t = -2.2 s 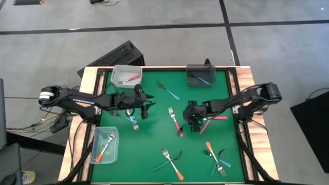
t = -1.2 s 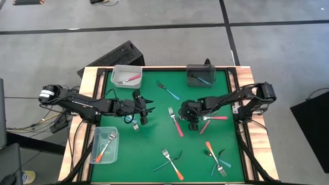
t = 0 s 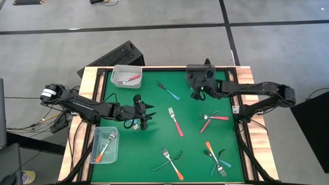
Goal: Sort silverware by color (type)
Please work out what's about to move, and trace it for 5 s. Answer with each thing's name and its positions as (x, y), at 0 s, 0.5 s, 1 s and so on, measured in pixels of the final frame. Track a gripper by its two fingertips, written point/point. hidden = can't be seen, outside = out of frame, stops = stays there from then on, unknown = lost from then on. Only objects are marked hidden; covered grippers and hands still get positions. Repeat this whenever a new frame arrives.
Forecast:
pink-handled silver fork: (176, 122) (176, 122) (176, 122) (176, 122) (176, 122) (176, 122) (176, 122) (176, 122) (176, 122) (178, 123) (175, 112)
robot's left gripper: (154, 107)/(156, 112) (154, 107)/(155, 112) (152, 104)/(154, 109) (151, 102)/(153, 107) (151, 101)/(153, 106) (150, 101)/(152, 106) (149, 100)/(152, 105) (147, 100)/(150, 105) (146, 97)/(149, 101) (147, 96)/(150, 101) (155, 100)/(157, 105)
robot's right gripper: (195, 79)/(195, 79) (199, 74)/(200, 74) (199, 75)/(201, 72) (192, 84)/(195, 82) (186, 102)/(188, 98) (182, 104)/(184, 101) (177, 97)/(180, 93) (176, 109)/(179, 106) (173, 122)/(175, 119) (175, 122)/(176, 121) (173, 111)/(173, 110)

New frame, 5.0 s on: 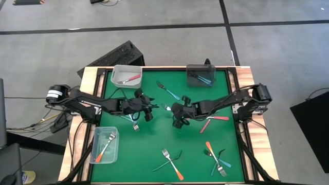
pink-handled silver fork: (175, 112) (175, 106) (175, 103) (175, 103) (176, 105) (178, 105) (182, 105) (182, 107) (179, 108) (174, 107) (173, 109)
blue-handled black fork: (169, 91) (169, 91) (169, 91) (169, 91) (169, 91) (169, 91) (169, 91) (164, 95) (155, 104) (150, 108) (150, 108)
robot's left gripper: (155, 100)/(157, 105) (157, 96)/(159, 100) (159, 96)/(162, 100) (160, 94)/(162, 98) (160, 97)/(162, 101) (160, 95)/(162, 99) (160, 97)/(162, 100) (158, 98)/(160, 101) (159, 99)/(160, 102) (163, 107)/(163, 112) (162, 105)/(162, 112)
robot's right gripper: (173, 111)/(173, 110) (171, 105)/(171, 104) (172, 102)/(173, 101) (172, 103)/(173, 102) (172, 105)/(172, 104) (172, 105)/(172, 105) (180, 103)/(184, 99) (179, 109)/(183, 105) (179, 109)/(180, 108) (176, 110)/(177, 109) (171, 114)/(172, 112)

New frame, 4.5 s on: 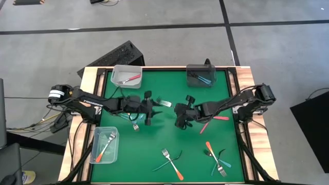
pink-handled silver fork: (174, 107) (173, 109) (171, 111) (164, 105) (134, 82) (127, 79) stops
robot's left gripper: (163, 107)/(163, 112) (162, 105)/(162, 112) (161, 105)/(161, 107) (155, 98)/(155, 98) (123, 77)/(123, 77) (115, 78)/(115, 78) (112, 72)/(115, 75) (138, 79)/(140, 82) (147, 91)/(149, 94) (149, 96)/(150, 100) (148, 98)/(149, 102)
robot's right gripper: (176, 110)/(177, 109) (171, 114)/(172, 112) (171, 115)/(171, 113) (170, 112)/(171, 109) (172, 113)/(174, 108) (172, 112)/(174, 106) (175, 115)/(177, 110) (197, 124)/(200, 119) (209, 125)/(214, 120) (209, 134)/(214, 131) (213, 140)/(217, 137)

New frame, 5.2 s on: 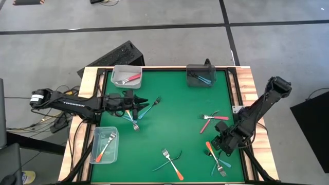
orange-handled silver fork: (215, 159) (215, 159) (215, 159) (215, 159) (215, 159) (215, 159) (216, 160) (216, 161) (215, 158) (205, 140) (205, 142)
blue-handled black fork: (217, 159) (217, 159) (217, 159) (217, 159) (217, 159) (217, 159) (217, 159) (217, 159) (217, 159) (213, 150) (207, 145)
blue-handled black fork: (217, 162) (217, 162) (217, 162) (217, 162) (217, 162) (217, 162) (217, 162) (217, 162) (217, 162) (213, 153) (207, 146)
robot's left gripper: (148, 101)/(149, 104) (147, 113)/(147, 117) (146, 104)/(148, 107) (150, 122)/(149, 127) (151, 118)/(150, 122) (150, 117)/(150, 121) (150, 116)/(150, 120) stops
robot's right gripper: (216, 141)/(220, 138) (213, 142)/(217, 138) (193, 119)/(197, 116) (183, 127)/(184, 122) (181, 144)/(180, 139) (204, 150)/(208, 146) (215, 155)/(219, 152) (214, 160)/(216, 157) (215, 159)/(216, 158) (203, 139)/(204, 139) (204, 143)/(205, 142)

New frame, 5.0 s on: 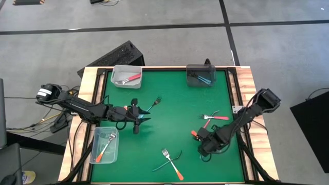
orange-handled silver fork: (205, 142) (205, 141) (205, 140) (192, 134) (176, 128) (161, 123) (147, 118) (124, 117) (109, 128) (105, 132) (106, 139)
robot's left gripper: (150, 114)/(151, 118) (150, 114)/(151, 118) (150, 114)/(150, 118) (150, 113)/(151, 117) (159, 120)/(159, 125) (163, 115)/(163, 121) (162, 118)/(162, 118) (126, 120)/(126, 120) (104, 136)/(104, 136) (106, 130)/(106, 130) (96, 140)/(96, 140)
robot's right gripper: (204, 143)/(205, 142) (203, 141)/(204, 138) (202, 138)/(203, 136) (197, 134)/(197, 134) (173, 128)/(173, 128) (165, 119)/(165, 119) (165, 121)/(165, 119) (164, 118)/(165, 114) (165, 119)/(166, 115) (165, 118)/(166, 115) (165, 116)/(166, 112)

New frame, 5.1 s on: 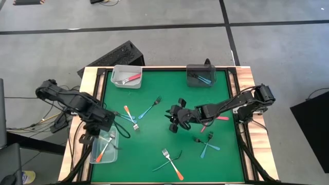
orange-handled silver fork: (106, 140) (103, 131) (102, 132) (101, 137) (97, 142) (98, 140) (101, 142) stops
orange-handled silver fork: (105, 147) (105, 147) (105, 147) (105, 147) (105, 147) (107, 145) (109, 142) stops
robot's left gripper: (98, 137)/(98, 137) (111, 120)/(111, 120) (108, 124)/(108, 124) (88, 136)/(88, 136) (81, 138)/(81, 138) (93, 131)/(93, 131) (95, 127)/(96, 131) (105, 132)/(106, 135) (123, 115)/(124, 119) (142, 108)/(143, 111) (141, 88)/(144, 92)
robot's right gripper: (165, 116)/(166, 112) (165, 117)/(166, 113) (165, 116)/(166, 112) (164, 113)/(166, 109) (164, 114)/(166, 110) (164, 113)/(166, 110) (164, 113)/(166, 110) (164, 114)/(166, 111) (166, 112)/(168, 109) (172, 108)/(174, 105) (169, 98)/(171, 96)

